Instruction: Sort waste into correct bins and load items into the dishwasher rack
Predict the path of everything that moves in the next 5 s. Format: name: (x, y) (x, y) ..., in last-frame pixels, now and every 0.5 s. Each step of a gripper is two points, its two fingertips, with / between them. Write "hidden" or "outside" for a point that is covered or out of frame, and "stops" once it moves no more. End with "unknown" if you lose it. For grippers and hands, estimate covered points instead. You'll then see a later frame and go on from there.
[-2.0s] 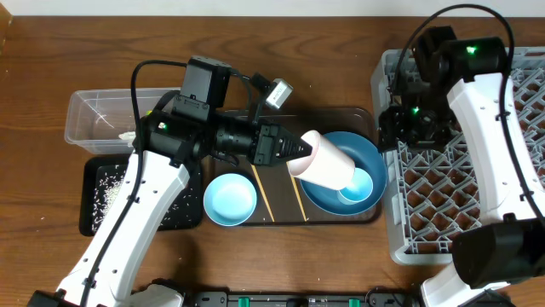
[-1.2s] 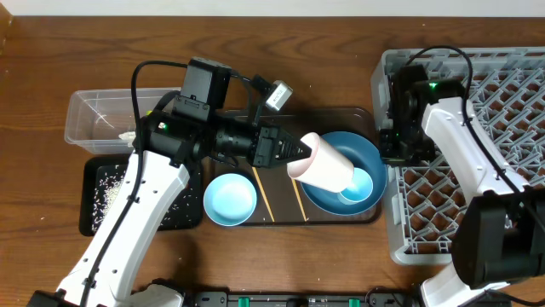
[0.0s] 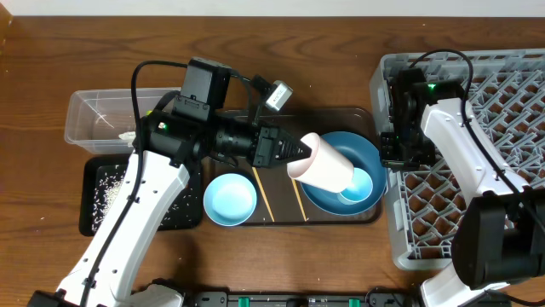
pink cup: (322, 163) (321, 165) (321, 165) (322, 159) (323, 149) (324, 107) (325, 108) (323, 108) (322, 107) (319, 104) (321, 110)
robot's left gripper: (308, 153)/(309, 153) (307, 154)/(309, 154) (307, 154)/(309, 154) (307, 154)/(309, 154) (308, 138)/(309, 138) (306, 105)/(307, 105) (309, 107)/(309, 107) (307, 106)/(308, 106) (303, 103)/(304, 103) (302, 102)/(303, 101) (305, 107)/(306, 107)
robot's right gripper: (395, 171)/(397, 171) (396, 173)/(397, 174) (392, 174)/(400, 176) (387, 174)/(413, 180) (382, 133)/(407, 140) (370, 117)/(378, 117) (352, 122)/(350, 105) (348, 127)/(346, 106) (351, 133)/(352, 109) (367, 136)/(372, 108) (343, 154)/(341, 116)

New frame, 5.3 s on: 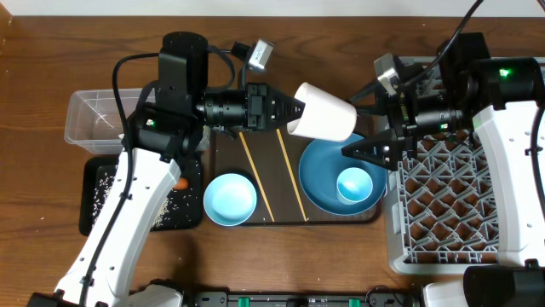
pink cup: (323, 113) (326, 117) (329, 120) (328, 122) (326, 124) (324, 126) (343, 112) (371, 100) (410, 116) (450, 131) (449, 141)
robot's left gripper: (306, 110)/(307, 109) (307, 110)/(307, 110) (315, 117)/(316, 117) (312, 125)/(313, 125) (307, 140)/(309, 139) (305, 141)/(309, 140) (287, 127)/(295, 124) (259, 120)/(281, 112) (254, 121)/(285, 110) stops
robot's right gripper: (343, 150)/(339, 110) (340, 150)/(335, 108) (339, 145)/(334, 110) (336, 141)/(333, 115) (333, 143)/(330, 117) (333, 139)/(330, 113) (343, 131)/(343, 107) (381, 101)/(400, 96) (441, 117)/(470, 125) (449, 126)/(479, 133) (437, 136)/(465, 143)

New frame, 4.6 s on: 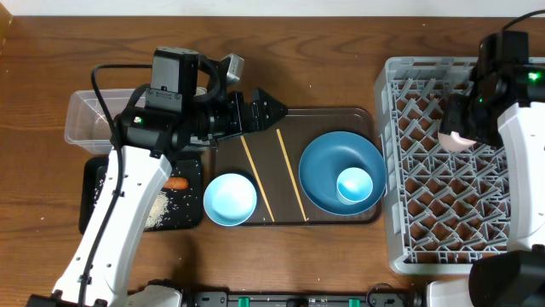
pink cup: (458, 134) (446, 142) (441, 146) (440, 147) (438, 148) stops
robot's left gripper: (255, 121)/(285, 110) (255, 121)/(285, 110) (255, 121)/(285, 110) (255, 121)/(285, 110) (255, 121)/(285, 110) (255, 116)/(285, 105) (273, 165)/(308, 162) (304, 177)/(338, 178) (319, 181)/(348, 182) (325, 185)/(342, 186) (329, 184)/(346, 184)
robot's right gripper: (447, 128)/(477, 136) (435, 137)/(463, 145) (431, 142)/(458, 150) (420, 140)/(464, 154) (411, 133)/(456, 147) (404, 140)/(448, 151) (407, 143)/(452, 153) stops

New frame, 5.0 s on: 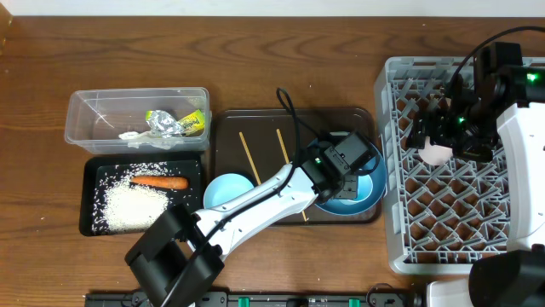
light blue cup: (354, 186) (354, 186) (350, 185) (313, 123) (329, 133) (336, 130) (326, 121) (330, 125) (335, 129) stops
robot's left gripper: (329, 184)/(346, 184) (329, 186)/(341, 187) (330, 183)/(331, 183) (289, 124)/(290, 123) (307, 136)/(307, 136) (321, 122)/(321, 122) (310, 114)/(311, 114) (312, 115)/(313, 115) (320, 121)/(320, 121) (316, 127)/(317, 127) (310, 141)/(317, 141)
robot's right gripper: (407, 144)/(452, 155) (407, 144)/(452, 154) (407, 143)/(452, 154) (402, 150)/(446, 157) (369, 151)/(381, 138) (359, 155)/(364, 133) (351, 161)/(354, 136) (350, 159)/(351, 130) (350, 151)/(349, 132) (350, 149)/(349, 131) (356, 142)/(355, 124)

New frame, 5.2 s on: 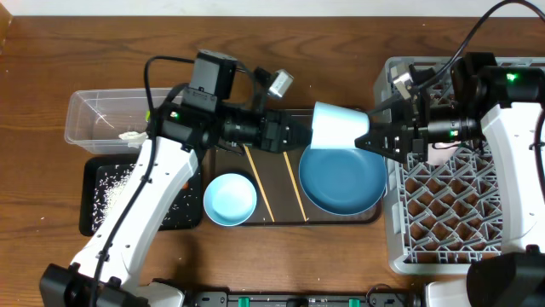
light blue cup: (339, 127) (407, 130) (474, 133) (498, 137) (493, 142) (488, 146) (485, 148) stops
robot's left gripper: (305, 137)/(313, 138) (277, 142)/(288, 140) (261, 161)/(274, 159) (268, 168)/(283, 168) (266, 167)/(281, 167) (266, 168)/(281, 168) (264, 170)/(282, 169) (249, 171)/(268, 170) (244, 167)/(265, 165) (223, 176)/(249, 173) (193, 193)/(218, 187)
robot's right gripper: (357, 141)/(357, 123) (415, 110)/(425, 104) (486, 127)/(511, 140) (504, 129)/(530, 144) (493, 138)/(518, 152) (481, 143)/(505, 157) (477, 133)/(518, 158) (462, 122)/(501, 151) (459, 120)/(497, 149) stops

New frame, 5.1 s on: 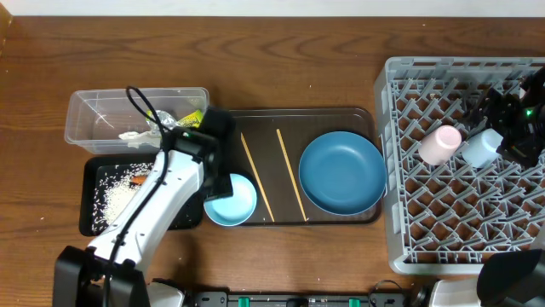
light blue bowl: (230, 200) (235, 198) (239, 197) (244, 196) (244, 196) (245, 195) (242, 193) (247, 183) (251, 174) stops
robot's left gripper: (192, 199)/(217, 194) (205, 210)/(218, 207) (213, 209)/(226, 205) (216, 208)/(229, 205) (215, 209)/(224, 207) (218, 203)/(219, 203) (214, 201)/(215, 201) (221, 184)/(222, 184) (221, 182)/(222, 182) (223, 184)/(224, 184) (224, 187)/(225, 187)
robot's right gripper: (459, 120)/(496, 149) (459, 119)/(496, 148) (459, 119)/(496, 148) (459, 119)/(496, 148) (459, 119)/(496, 148) (459, 119)/(496, 148) (459, 119)/(496, 148) (459, 119)/(496, 148) (442, 128)/(463, 142) (332, 131)/(347, 128) (285, 150)/(302, 143)

